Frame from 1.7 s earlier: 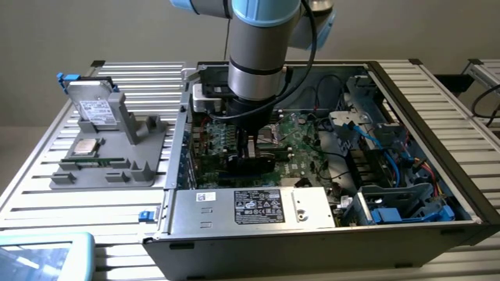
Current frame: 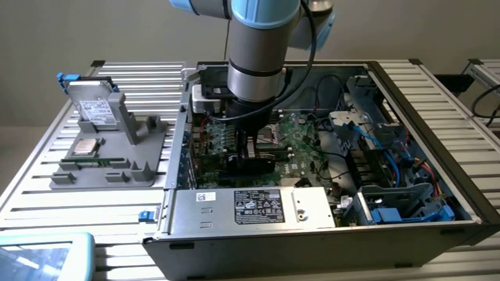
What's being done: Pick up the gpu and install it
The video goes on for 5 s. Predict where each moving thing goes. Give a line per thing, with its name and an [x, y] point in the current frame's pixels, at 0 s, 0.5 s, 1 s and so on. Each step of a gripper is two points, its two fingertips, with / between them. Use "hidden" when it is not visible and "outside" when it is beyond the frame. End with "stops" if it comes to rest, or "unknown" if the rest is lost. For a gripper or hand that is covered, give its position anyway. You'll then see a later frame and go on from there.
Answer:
gripper: [238, 157]/[241, 170] [238, 153]/[241, 171] [240, 147]/[244, 170] [240, 142]/[244, 166] [238, 136]/[242, 160] [237, 133]/[241, 157] [237, 133]/[241, 157] [237, 133]/[241, 157] [238, 136]/[241, 155] [238, 141]/[240, 151] [239, 145]/[239, 148]

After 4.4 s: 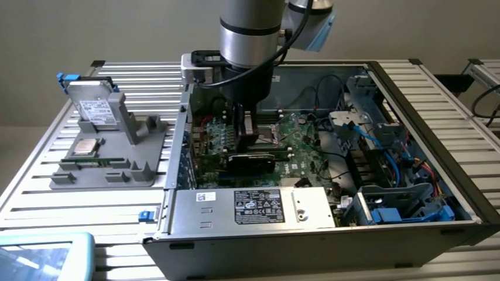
gripper: [238, 140]/[240, 152] [239, 144]/[239, 148] [239, 146]/[239, 146] [236, 147]/[236, 147] [233, 149]/[233, 149] stops

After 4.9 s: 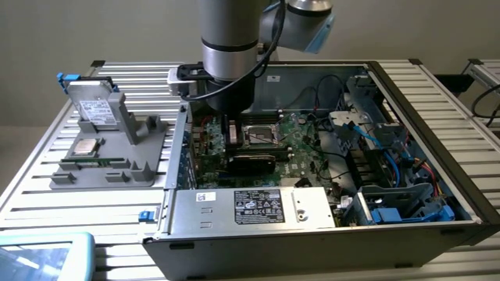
gripper: [229, 152]/[229, 152] [235, 149]/[235, 149] [241, 148]/[241, 148] [245, 148]/[245, 148] [245, 150]/[245, 151] stops

